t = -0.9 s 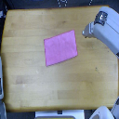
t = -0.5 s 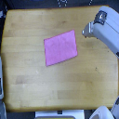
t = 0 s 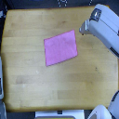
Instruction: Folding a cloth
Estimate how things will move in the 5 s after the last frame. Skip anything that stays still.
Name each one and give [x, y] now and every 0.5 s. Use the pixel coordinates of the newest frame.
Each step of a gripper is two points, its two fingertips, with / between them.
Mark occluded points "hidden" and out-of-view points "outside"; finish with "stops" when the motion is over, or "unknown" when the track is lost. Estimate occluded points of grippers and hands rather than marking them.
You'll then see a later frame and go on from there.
pink cloth: [61, 48] [61, 48] [61, 48] [61, 48] [61, 48] [62, 49] [62, 49] [62, 49] [62, 49] [62, 49] [59, 50]
robot gripper: [83, 35]/[94, 36] [77, 37]/[88, 38] [72, 42]/[82, 43] [69, 46]/[79, 47] [68, 49]/[78, 51] [70, 50]/[77, 52] [72, 51]/[75, 51] [74, 49]/[75, 50] [75, 48]/[76, 48] [74, 47]/[75, 48] [69, 44]/[70, 44]

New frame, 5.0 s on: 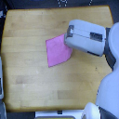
pink cloth: [59, 50] [56, 52] [53, 53] [52, 55] [50, 57] [49, 58] [48, 58] stops
robot gripper: [69, 44]/[70, 44] [58, 49]/[59, 49] [51, 52]/[52, 52] [48, 54]/[49, 54] [45, 56]/[46, 56] [43, 57]/[47, 56] [42, 57]/[50, 56] [41, 51]/[52, 51] [40, 43]/[52, 43] [47, 33]/[60, 33] [61, 22]/[73, 23]

